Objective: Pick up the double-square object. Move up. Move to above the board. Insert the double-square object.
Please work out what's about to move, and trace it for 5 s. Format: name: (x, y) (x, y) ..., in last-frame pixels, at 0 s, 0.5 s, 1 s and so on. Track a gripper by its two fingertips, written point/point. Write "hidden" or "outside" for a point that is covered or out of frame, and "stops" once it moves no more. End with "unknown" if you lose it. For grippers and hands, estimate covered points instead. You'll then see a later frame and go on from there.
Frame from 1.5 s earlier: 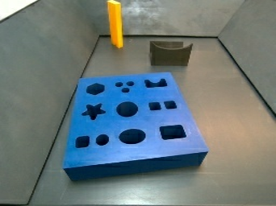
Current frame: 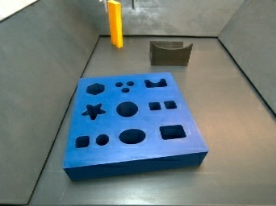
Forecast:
yellow double-square peg: (116, 24) (115, 24) (115, 25) (115, 24) (114, 23) (113, 17) (118, 12) (121, 9) (122, 4) (121, 2) (117, 4)
gripper: (133, 9)/(109, 12) (121, 12)/(107, 14) (120, 13)/(109, 14) (119, 13)/(109, 15) (118, 10)/(108, 11) outside/(107, 1) outside outside outside outside outside

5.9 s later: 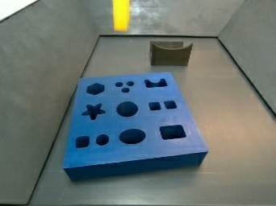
yellow double-square peg: (121, 13) (126, 15) (141, 21) (154, 28) (155, 34) (160, 36) (166, 38) (171, 43) (175, 55) (175, 62) (173, 67)
gripper: outside outside outside outside (173, 4)/outside (169, 14)/(152, 9) (178, 15)/(165, 9) (178, 25)/(171, 18) (183, 40)/(175, 32) (181, 44)/(174, 36) (180, 55)/(173, 46)

